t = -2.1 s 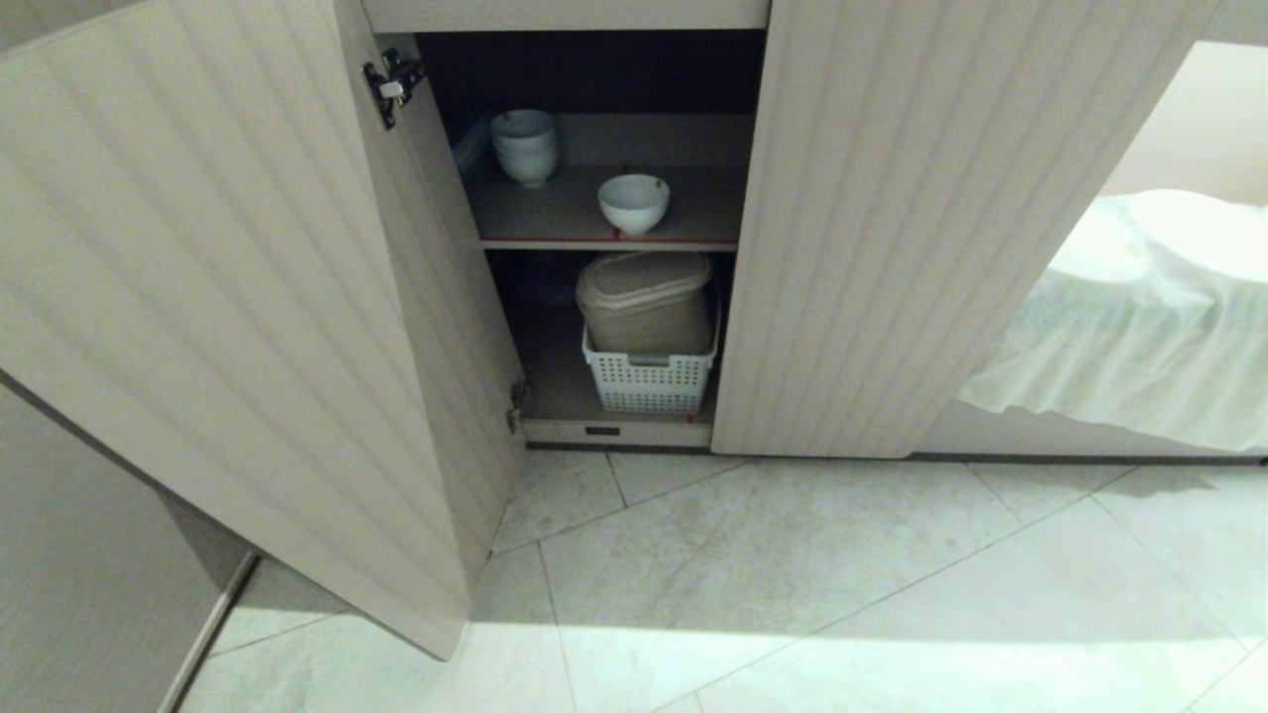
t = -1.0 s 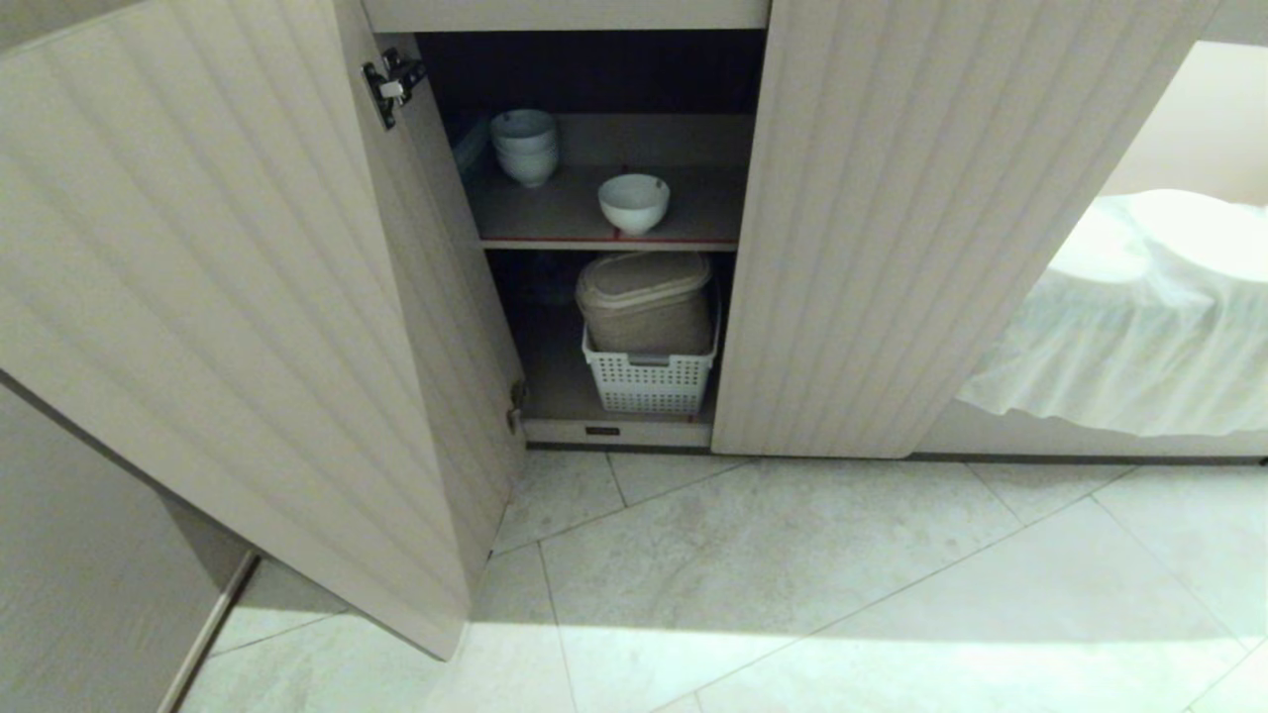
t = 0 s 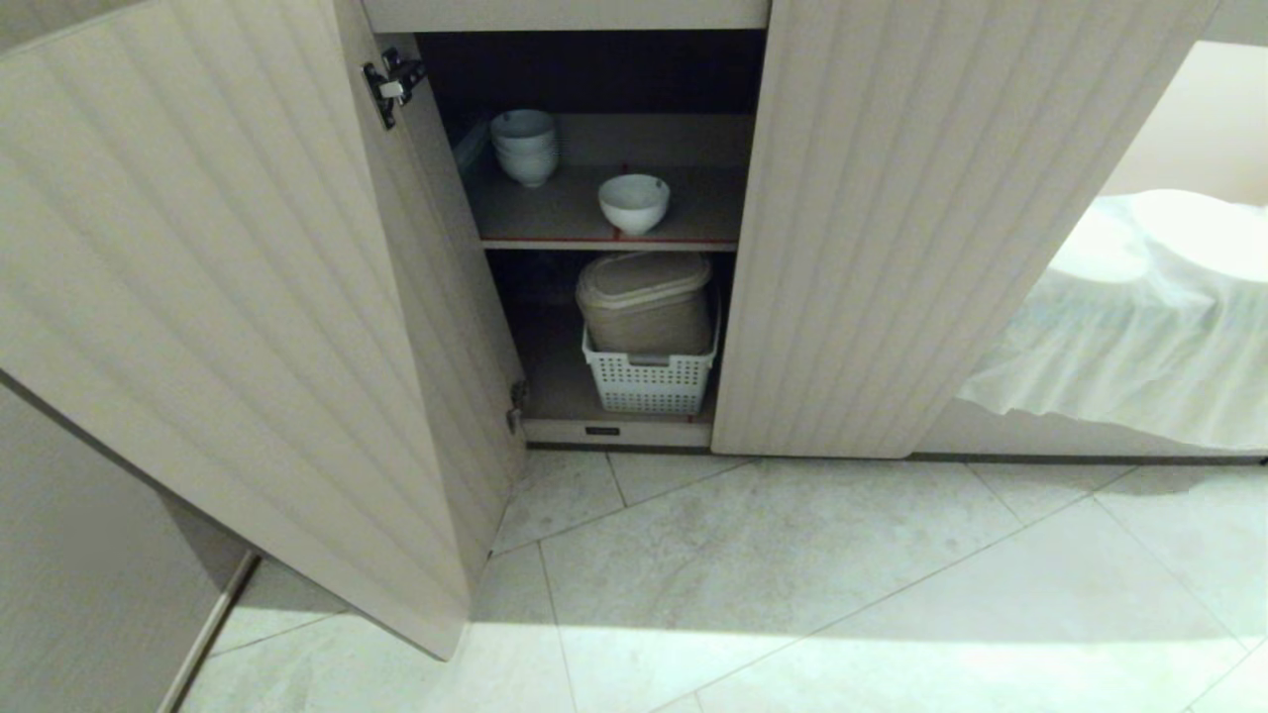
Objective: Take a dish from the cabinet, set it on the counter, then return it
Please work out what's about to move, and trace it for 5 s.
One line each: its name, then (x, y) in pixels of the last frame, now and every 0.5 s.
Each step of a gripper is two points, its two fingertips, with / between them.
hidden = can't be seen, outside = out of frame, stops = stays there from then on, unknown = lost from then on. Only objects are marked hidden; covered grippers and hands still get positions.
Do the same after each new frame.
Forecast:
white bowl: (634, 202) (634, 202) (634, 202) (634, 202) (634, 202) (634, 202) (624, 202) (598, 202) (572, 202) (525, 203) (471, 204)

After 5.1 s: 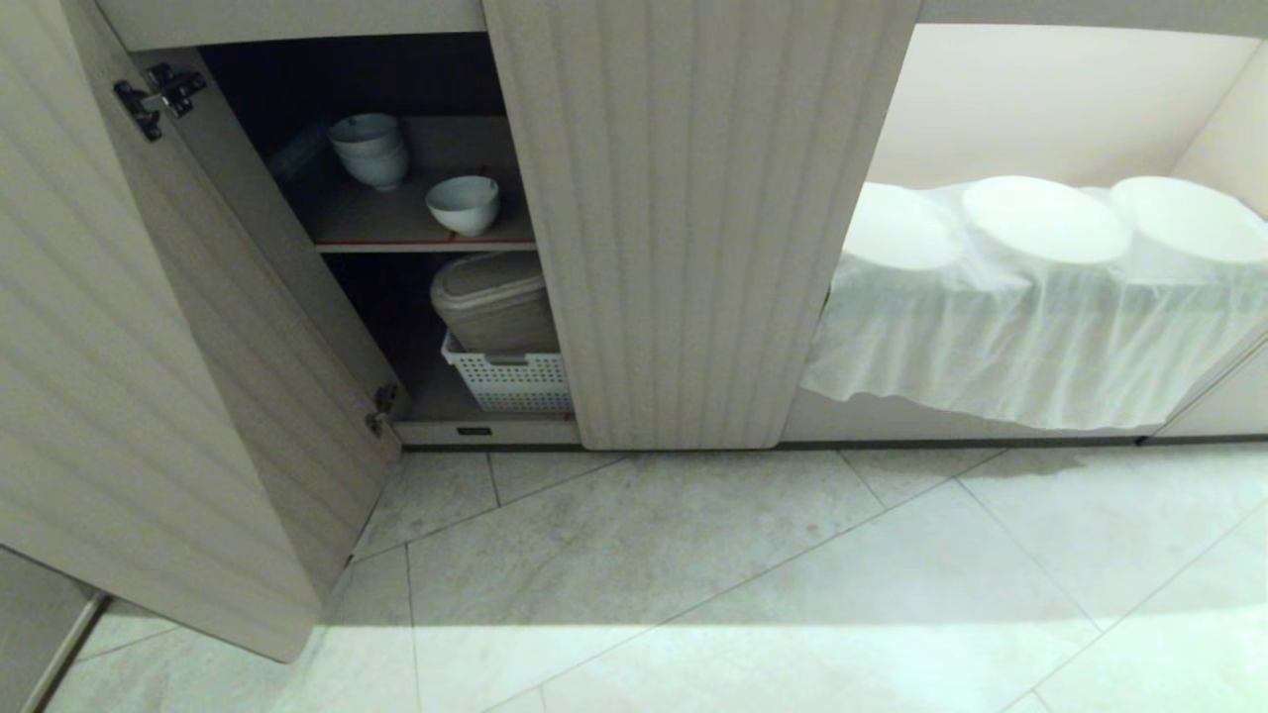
white bowl: (464, 204) (468, 202) (468, 202) (452, 230) (433, 269) (410, 311) stops
robot's left gripper: outside outside outside outside outside outside outside outside outside outside (37, 706)/(41, 706)

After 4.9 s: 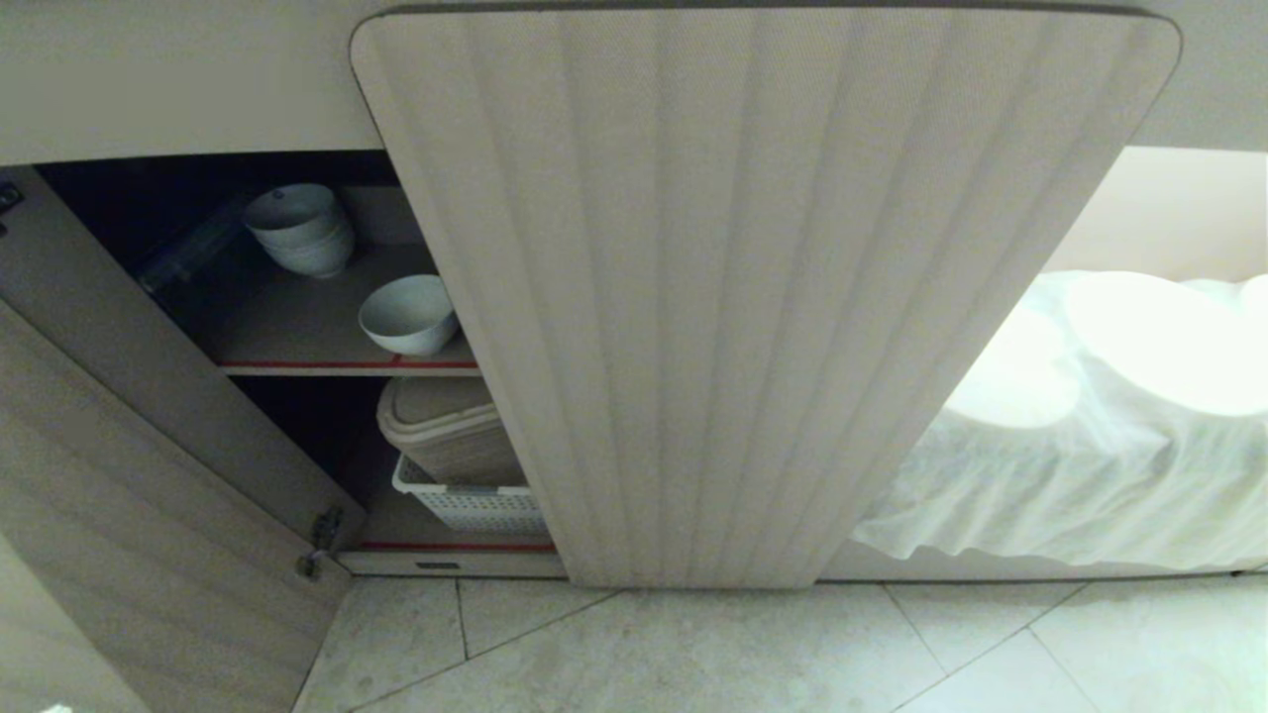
robot's left gripper: (32, 711)/(37, 711) (70, 687)/(74, 687) (99, 661)/(103, 659) (167, 636)/(170, 634) (242, 508)/(245, 506) (273, 466)/(274, 463) (291, 454)/(292, 451) (296, 411)/(298, 409) (286, 413)/(299, 394) (273, 429)/(313, 370) (274, 435)/(325, 363)

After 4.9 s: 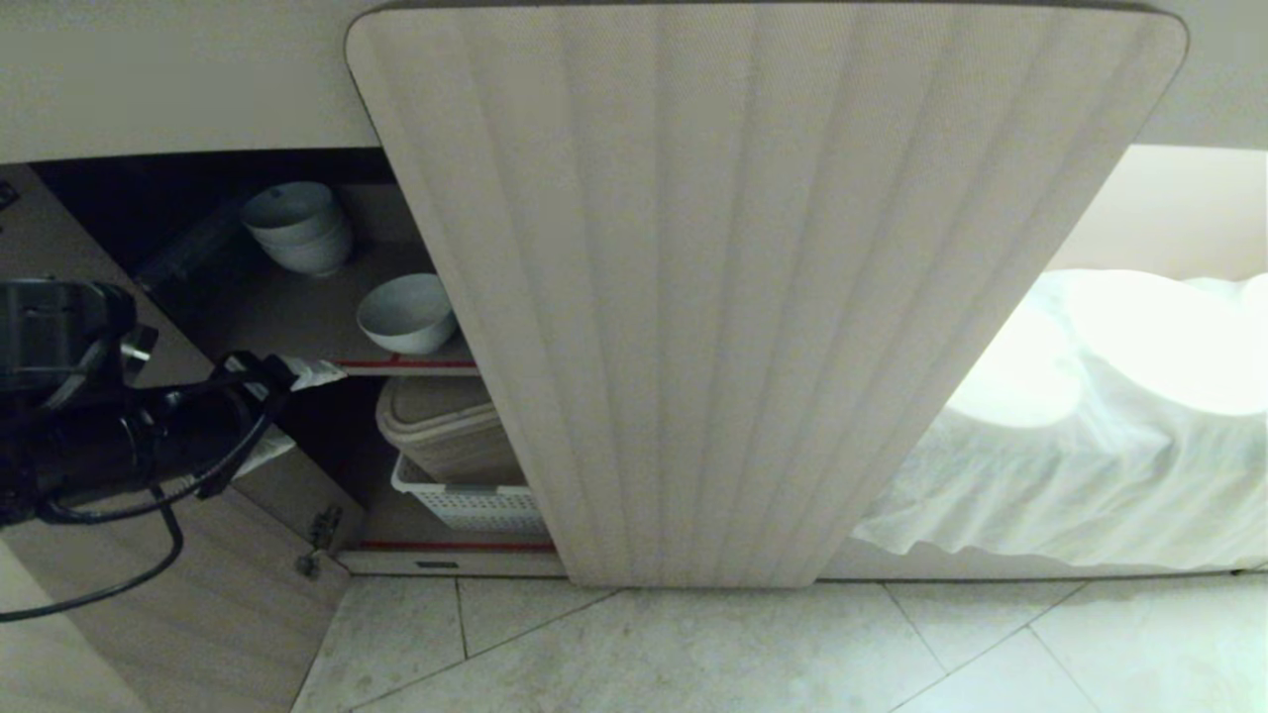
robot's left gripper: (274, 436)/(324, 365) (281, 416)/(334, 342) (296, 411)/(349, 338) (309, 413)/(362, 342) (315, 389)/(366, 320) (321, 382)/(373, 314) (322, 380)/(380, 318) (323, 376)/(384, 319) (326, 365)/(386, 308) (326, 360)/(387, 304) (333, 356)/(396, 303)

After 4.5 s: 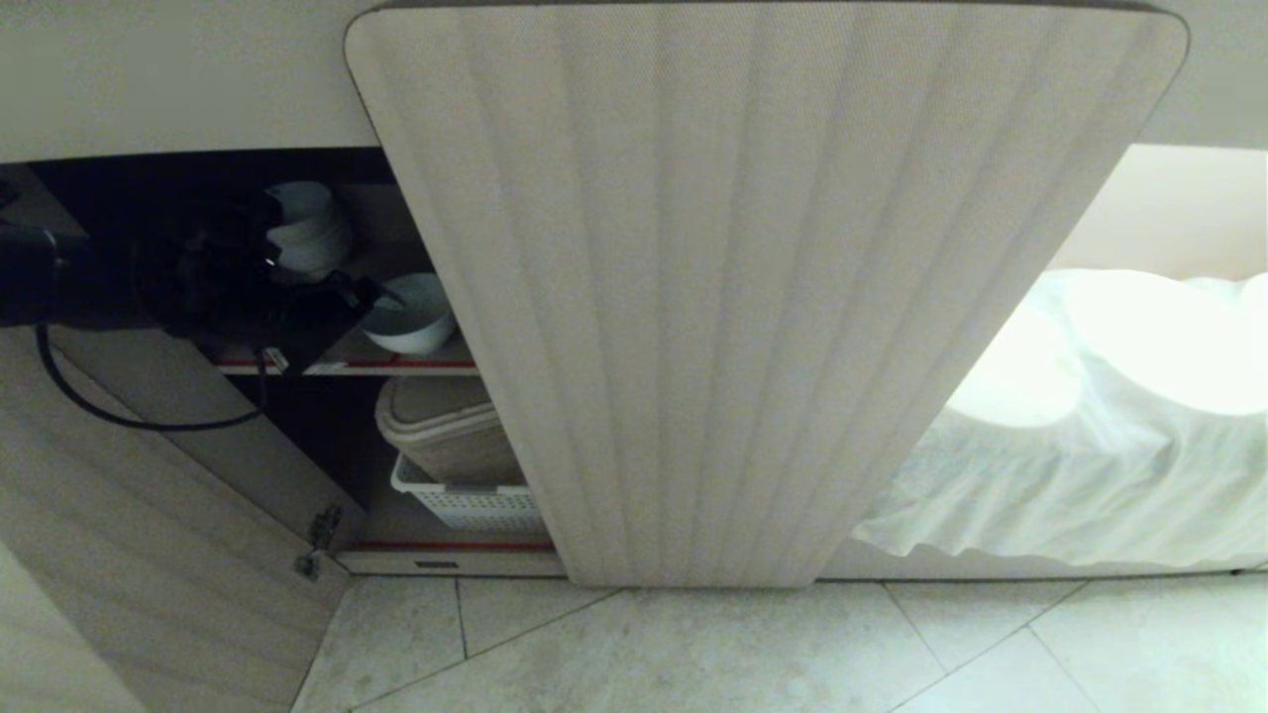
white bowl: (408, 313) (408, 313) (408, 313) (408, 313) (408, 313) (408, 313) (407, 314) (407, 319) (409, 325) (411, 331) (410, 341)
robot's left gripper: (326, 359)/(387, 303) (333, 356)/(396, 304) (325, 365)/(393, 317) (329, 358)/(397, 311) (336, 349)/(393, 310) (364, 331)/(367, 329) (360, 338)/(363, 336) (359, 346)/(362, 344) (359, 357)/(363, 355) stops

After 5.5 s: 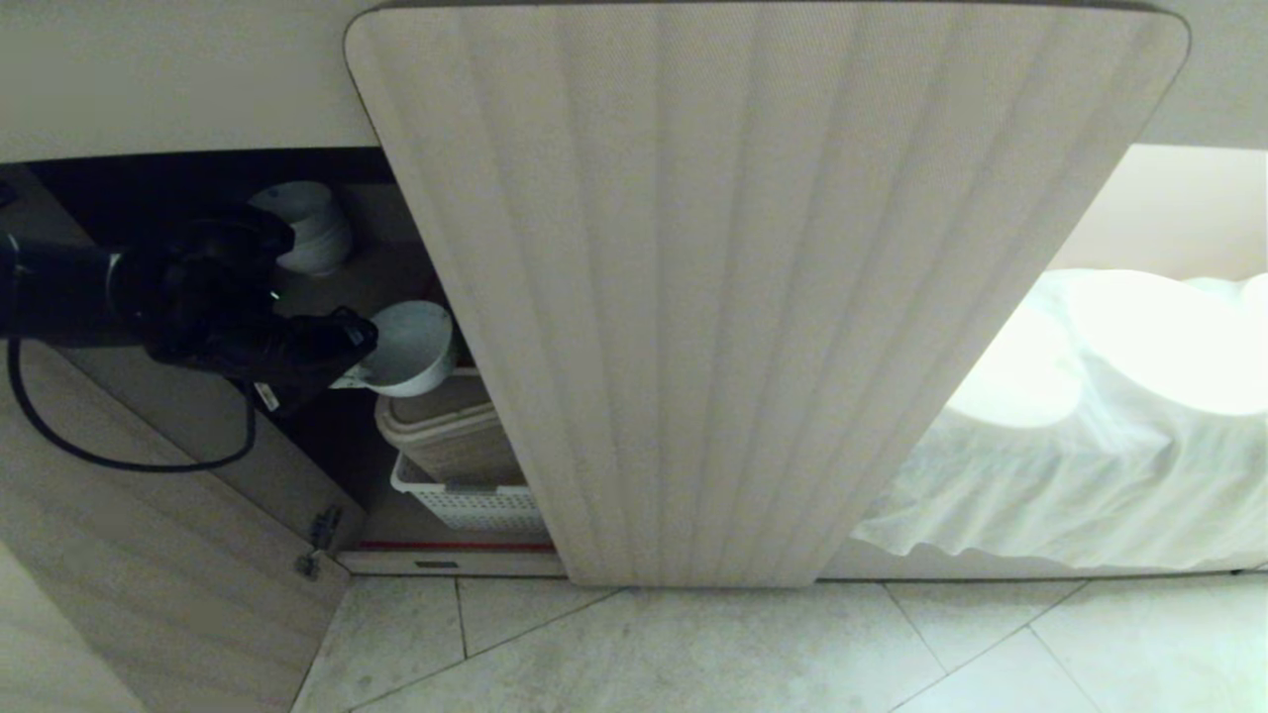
white bowl: (404, 349) (399, 358) (393, 368) (388, 384) (384, 409) (383, 441) (369, 510) (354, 595) (352, 661) (342, 710) (327, 711)
robot's left gripper: (355, 375)/(358, 372) (350, 385)/(354, 382) (343, 396)/(347, 393) (335, 412)/(339, 409) (327, 435)/(331, 432) (330, 466)/(334, 462) (314, 520)/(319, 517) (284, 615)/(290, 612) (294, 673)/(300, 670) outside outside

